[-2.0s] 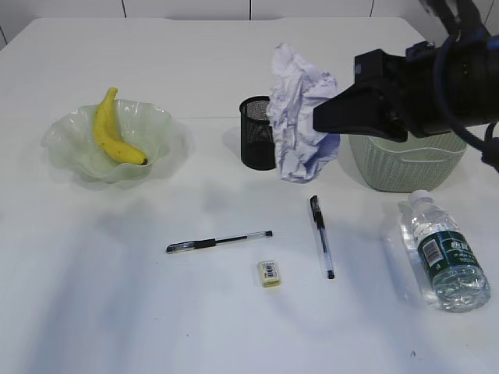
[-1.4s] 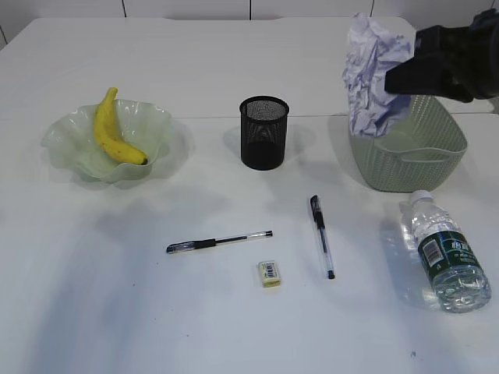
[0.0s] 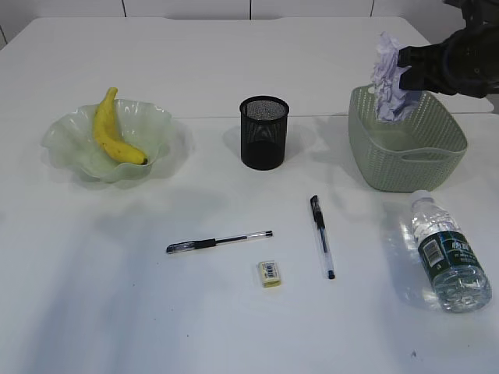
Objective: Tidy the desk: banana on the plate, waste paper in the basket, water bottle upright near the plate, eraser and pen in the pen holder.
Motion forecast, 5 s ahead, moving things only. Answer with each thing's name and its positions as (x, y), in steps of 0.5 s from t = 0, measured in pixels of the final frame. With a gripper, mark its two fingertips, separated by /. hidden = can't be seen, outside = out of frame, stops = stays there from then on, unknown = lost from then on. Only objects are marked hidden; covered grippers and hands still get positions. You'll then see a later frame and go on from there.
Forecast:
crumpled white paper: (395, 79) (407, 85) (398, 118) (394, 135) (392, 139) stops
robot's right gripper: (407, 82)/(407, 82) (418, 91)/(418, 91) (410, 100)/(419, 102) (402, 92)/(424, 99) (411, 54)/(434, 62) (436, 43)/(462, 51) (495, 28)/outside outside outside (485, 110)/outside (437, 176)/(466, 175)

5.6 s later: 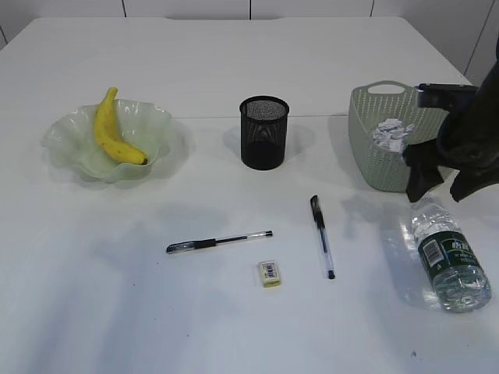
clear water bottle with green label: (446, 254) (446, 254) (447, 255) (448, 256) (451, 250) (468, 220) (484, 189) (497, 167) (495, 176) (485, 172) (456, 139)
robot's right gripper: (412, 197)/(450, 196) (408, 216)/(445, 215) (406, 228)/(442, 226) (411, 228)/(438, 227) (415, 221)/(443, 220) (433, 189)/(463, 189) (474, 162)/outside outside (491, 152)/outside (485, 135)/outside (423, 88)/(449, 79)

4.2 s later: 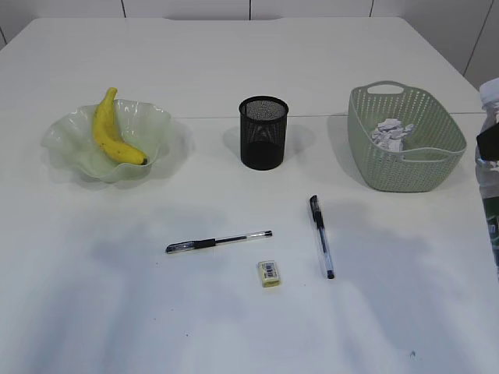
clear water bottle with green label: (494, 179) (479, 167) (440, 119) (415, 82) (374, 82) (332, 85) (295, 83) (285, 61) (285, 62) (281, 64) (264, 75)
robot's left gripper: outside outside outside outside outside outside outside outside (30, 45)/(67, 58) (111, 60)/(142, 80) (165, 89)/(188, 110)
robot's right gripper: (489, 145)/outside (459, 124)/(489, 115) (413, 68)/(438, 58) (398, 13)/(421, 6) outside (348, 3)/outside (275, 14)/(297, 7) outside outside outside (256, 2)/outside

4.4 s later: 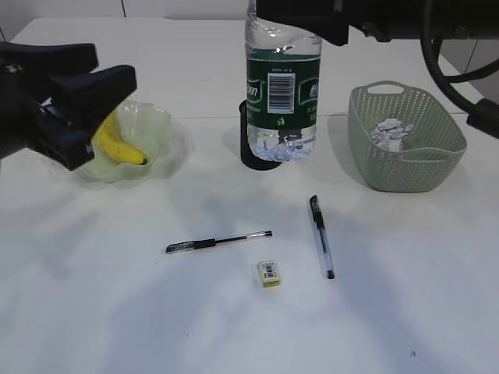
clear water bottle with green label: (283, 63) (266, 74) (249, 84) (232, 95) (200, 110) (183, 118) (182, 118) (182, 114) (182, 114) (134, 83) (113, 89)
robot's left gripper: (95, 55)/(128, 74) (161, 88)/(184, 109) (192, 95)/(213, 120) (199, 100)/(218, 127) (202, 107)/(220, 130) (207, 114)/(224, 143) (210, 116)/(223, 140) (210, 114)/(222, 136) (204, 114)/(219, 135) (156, 84)/(174, 96) (133, 91)/(151, 106)
robot's right gripper: outside (256, 1)/outside (222, 16)/(244, 7) (203, 22)/(224, 11) (161, 44)/(186, 27) (136, 56)/(163, 37) (136, 58)/(162, 39) (135, 62)/(164, 40) (150, 85)/(185, 57) (189, 128)/(218, 90) (272, 179)/(304, 149)

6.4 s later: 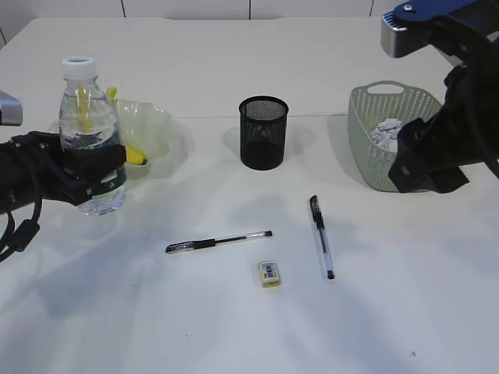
clear water bottle with green label: (92, 139) (102, 156) (111, 172) (114, 169) (115, 169) (113, 174) (112, 178) stops
robot's left gripper: (100, 142)/(122, 152) (112, 165)/(132, 175) (119, 177)/(139, 187) (117, 171)/(137, 180) (117, 170)/(141, 181) (119, 173)/(146, 187) (117, 165)/(145, 179) (111, 139)/(141, 155) (104, 111)/(135, 126) (63, 83)/(102, 97) outside/(27, 84)
robot's right gripper: (400, 179)/(445, 150) (405, 176)/(450, 146) (412, 172)/(455, 140) stops

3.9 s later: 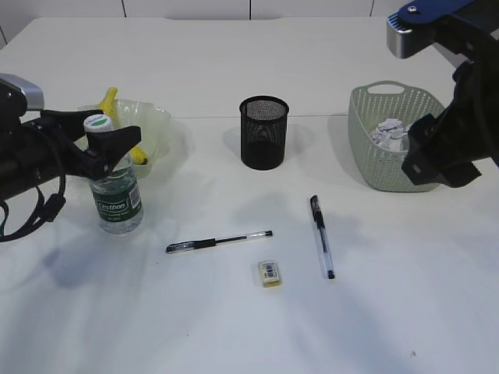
robot's left gripper: (105, 118)/(136, 132) (70, 89)/(107, 104) outside/(43, 86) outside outside outside outside outside outside stops
robot's right gripper: (414, 171)/(457, 139) (414, 172)/(458, 140) (415, 172)/(458, 140) (415, 172)/(458, 140) (416, 143)/(460, 111) (365, 149)/(400, 117) (284, 200)/(305, 163) (270, 249)/(280, 210) (247, 265)/(278, 237) (243, 271)/(279, 251) (250, 265)/(286, 255)

